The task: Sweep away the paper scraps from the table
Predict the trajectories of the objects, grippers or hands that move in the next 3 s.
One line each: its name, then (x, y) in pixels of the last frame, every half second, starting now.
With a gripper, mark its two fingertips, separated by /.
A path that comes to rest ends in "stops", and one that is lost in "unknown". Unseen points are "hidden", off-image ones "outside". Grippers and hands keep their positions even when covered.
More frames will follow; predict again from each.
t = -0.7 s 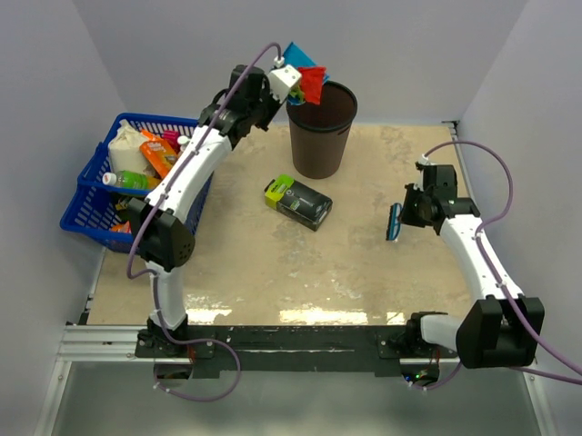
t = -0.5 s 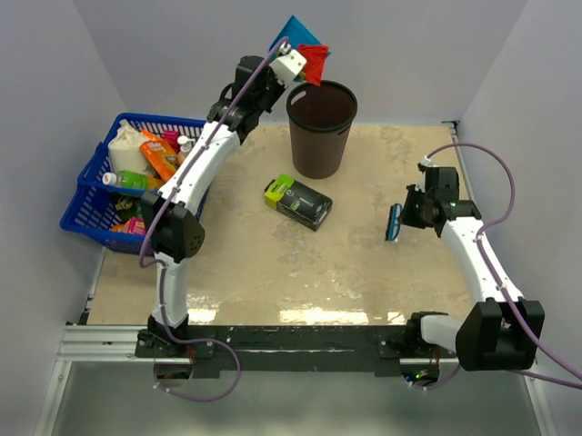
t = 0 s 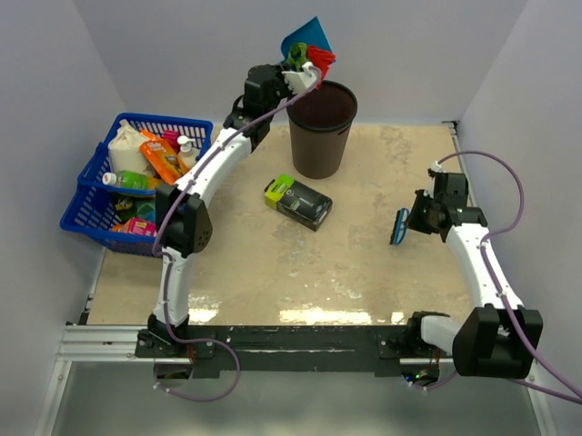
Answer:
blue dustpan: (306, 44) (314, 62) (312, 58) (305, 116) (297, 216) (295, 250) (292, 262)
small blue hand brush: (400, 226) (399, 227) (400, 227) (406, 203) hidden (376, 208) (384, 229)
robot's left gripper: (269, 67)/(273, 73) (281, 82)/(281, 88) (272, 66)/(274, 71) (258, 105)/(261, 113) (258, 228)/(258, 235) (258, 257)/(258, 263) (257, 263)/(257, 269)
robot's right gripper: (407, 223)/(408, 224) (407, 224)/(409, 225) (407, 224)/(408, 225) (411, 216)/(412, 216) (420, 177)/(421, 177) (394, 189)/(395, 187) (389, 229)/(396, 209)

